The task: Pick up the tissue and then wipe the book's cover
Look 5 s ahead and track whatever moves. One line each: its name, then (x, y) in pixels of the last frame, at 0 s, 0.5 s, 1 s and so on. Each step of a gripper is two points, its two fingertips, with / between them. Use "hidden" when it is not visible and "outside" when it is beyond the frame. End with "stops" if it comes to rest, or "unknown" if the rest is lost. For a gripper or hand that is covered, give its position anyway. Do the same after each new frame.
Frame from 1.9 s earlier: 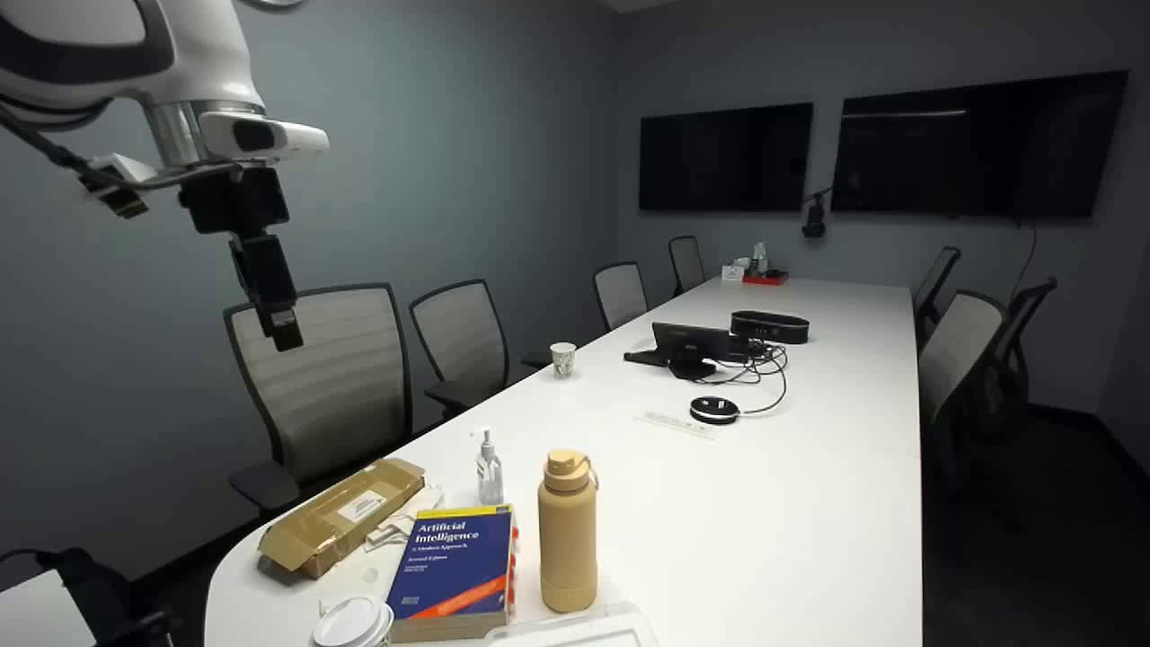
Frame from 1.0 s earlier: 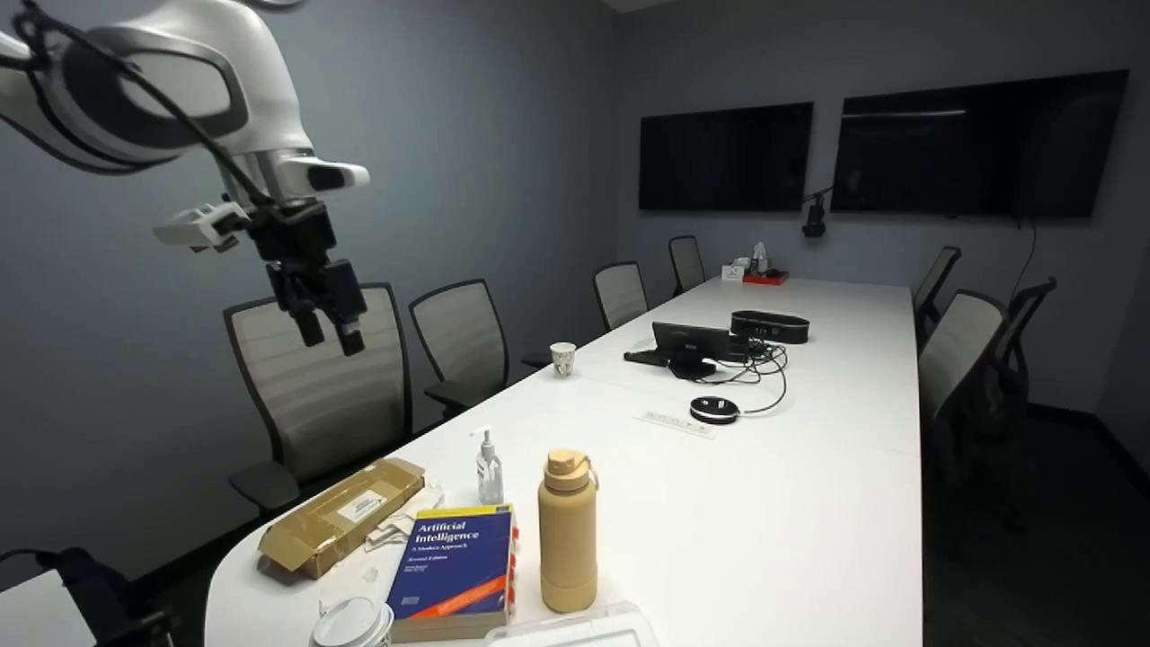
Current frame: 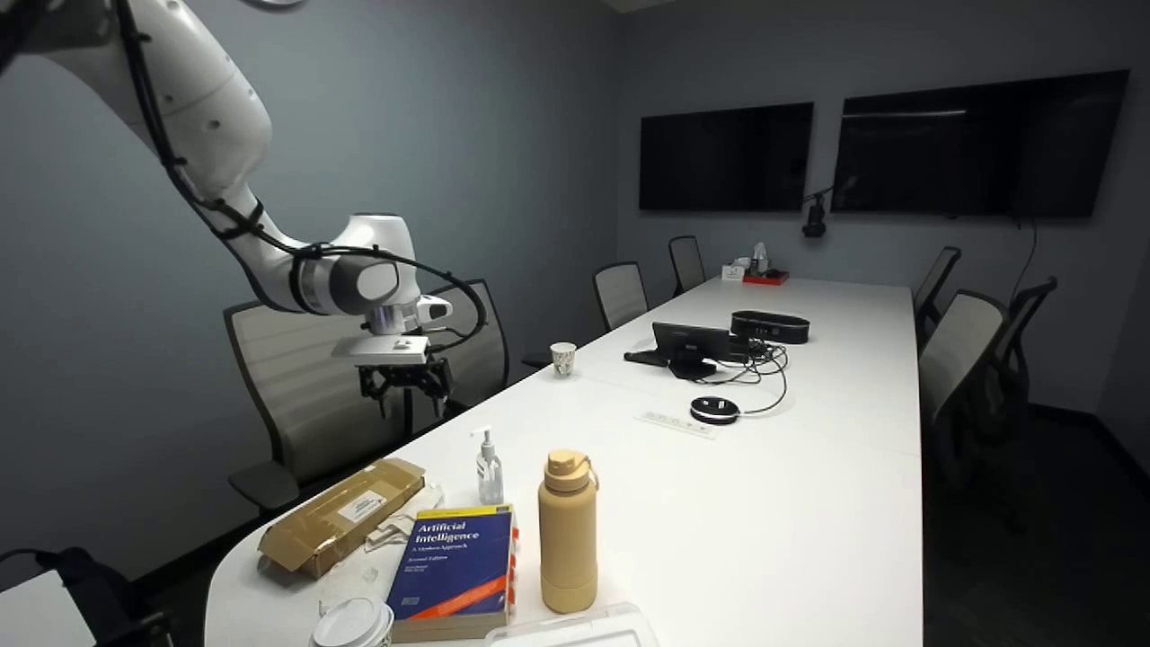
white tissue: (406, 512) (406, 512) (406, 512) (406, 512) (406, 512) (406, 512) (406, 512) (405, 513) (406, 513) (415, 500) (414, 480)
gripper: (438, 413)/(390, 415) (438, 451)/(391, 452) (439, 491)/(393, 490) (437, 505)/(393, 503) (439, 505)/(395, 503) (447, 508)/(403, 506) (445, 515)/(401, 512) (432, 520)/(399, 519) (419, 518)/(411, 518) (429, 485)/(427, 485) (426, 462)/(423, 461)

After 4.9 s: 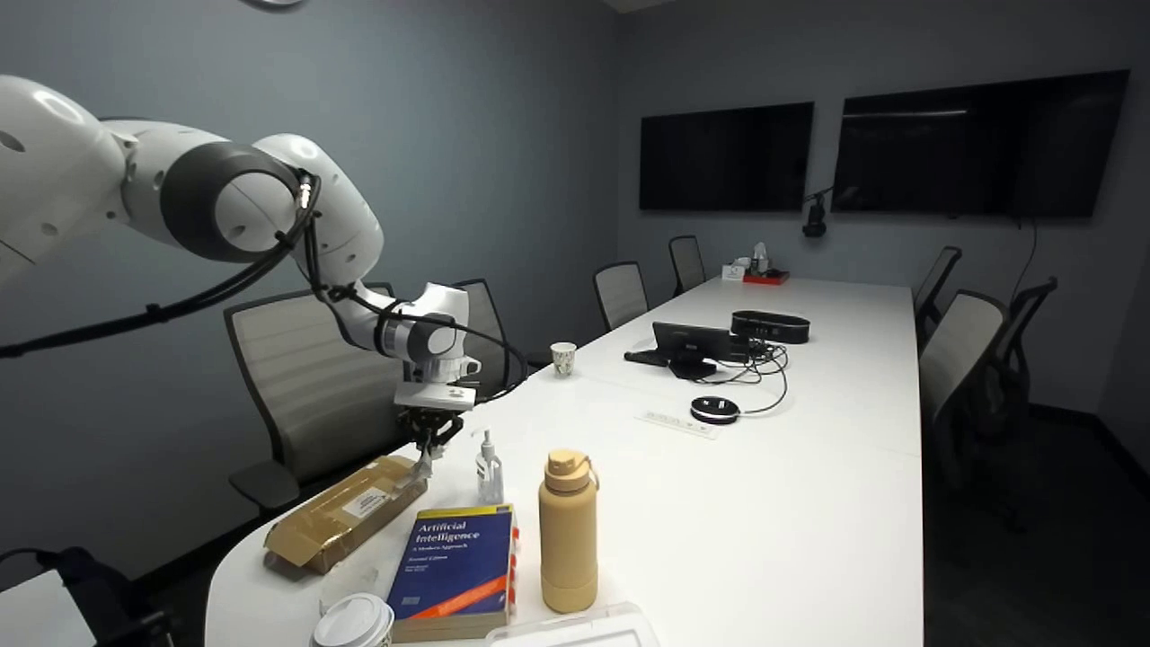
white tissue: (413, 476) (418, 503) (428, 526) (434, 541) (441, 542) (464, 539) (462, 555) (433, 550) (439, 554) (459, 555) (467, 555)
gripper: (428, 461)/(426, 461) (430, 482)/(428, 482) (438, 526)/(436, 525) (448, 531)/(445, 531) (452, 539)/(450, 539) (477, 529)/(475, 529) (477, 552)/(474, 552) (446, 545)/(443, 544) (449, 555)/(447, 554) (466, 556)/(464, 557) (473, 556)/(470, 556)

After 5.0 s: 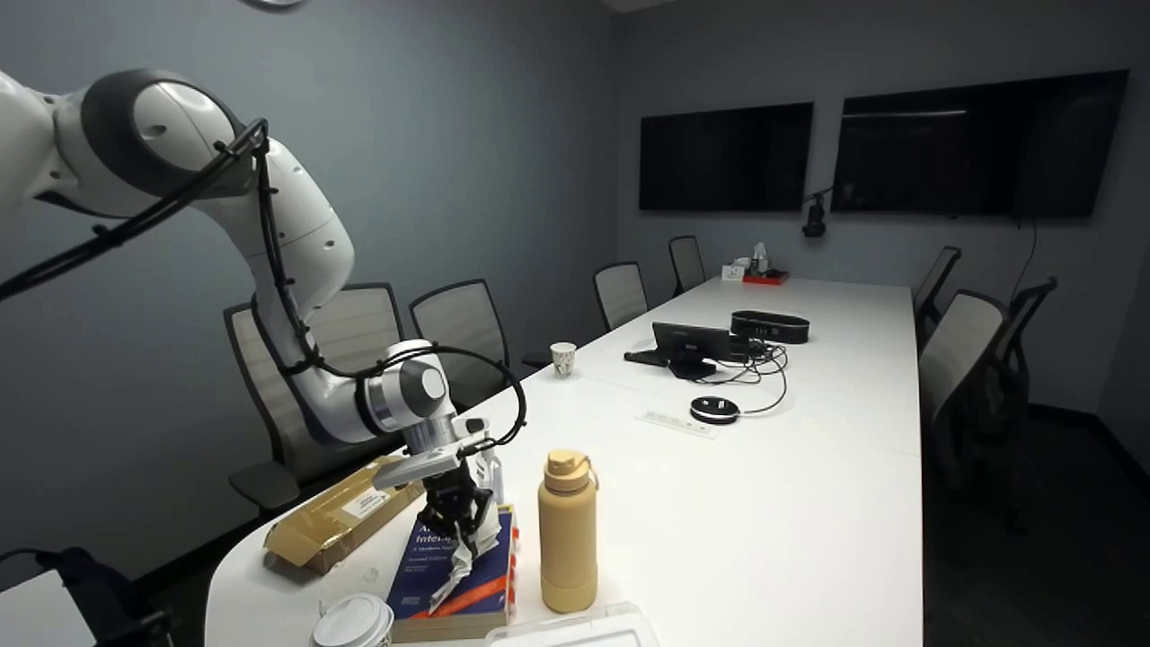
white tissue: (467, 555) (462, 559) (448, 559) (449, 560) (472, 568) (465, 584) (439, 584) (422, 567) (442, 548) (465, 544) (464, 546)
gripper: (473, 556)/(470, 556) (473, 559)/(471, 560) (451, 559)/(448, 560) (455, 558)/(452, 558) (486, 566)/(483, 567) (473, 590)/(471, 591) (452, 586)/(450, 587) (425, 572)/(422, 572) (448, 547)/(445, 547) (481, 534)/(479, 535) (474, 542)/(471, 543)

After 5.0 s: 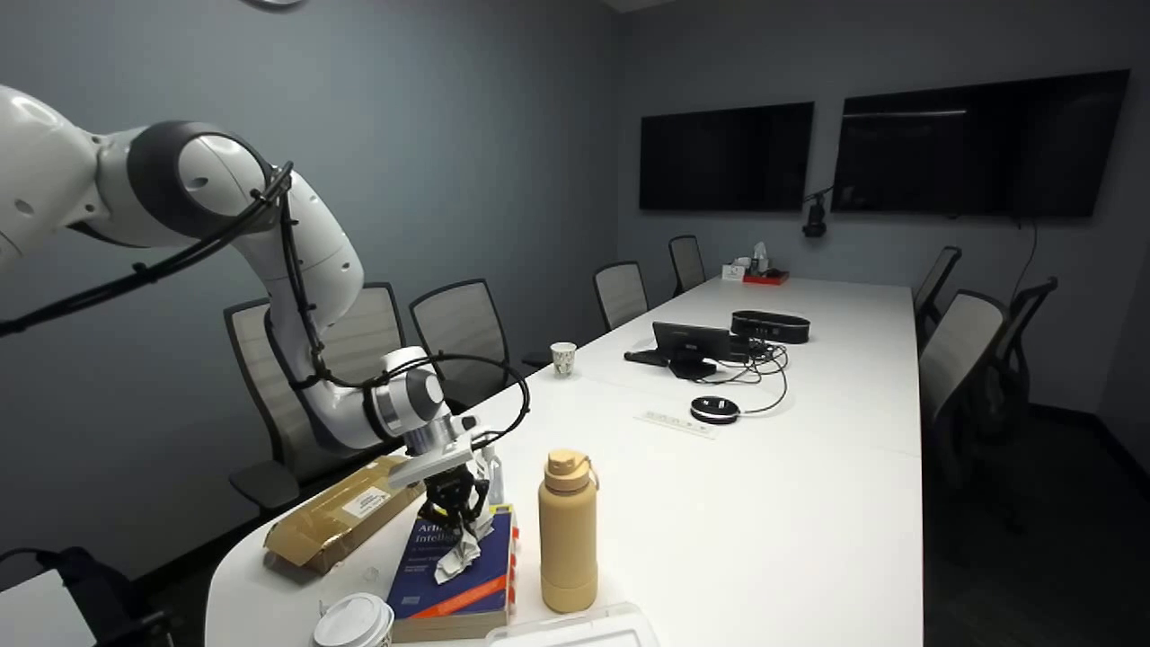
white tissue: (464, 546) (433, 545) (455, 532) (482, 527) (457, 528) (432, 526) (416, 515) (413, 498) (413, 486) (421, 488) (428, 491)
gripper: (474, 542)/(471, 543) (443, 537)/(441, 538) (465, 519)/(463, 519) (492, 513)/(490, 515) (475, 522)/(473, 523) (437, 518)/(435, 519) (430, 496)/(428, 497) (421, 459)/(419, 459) (424, 475)/(422, 475) (438, 471)/(422, 473) (447, 446)/(407, 450)

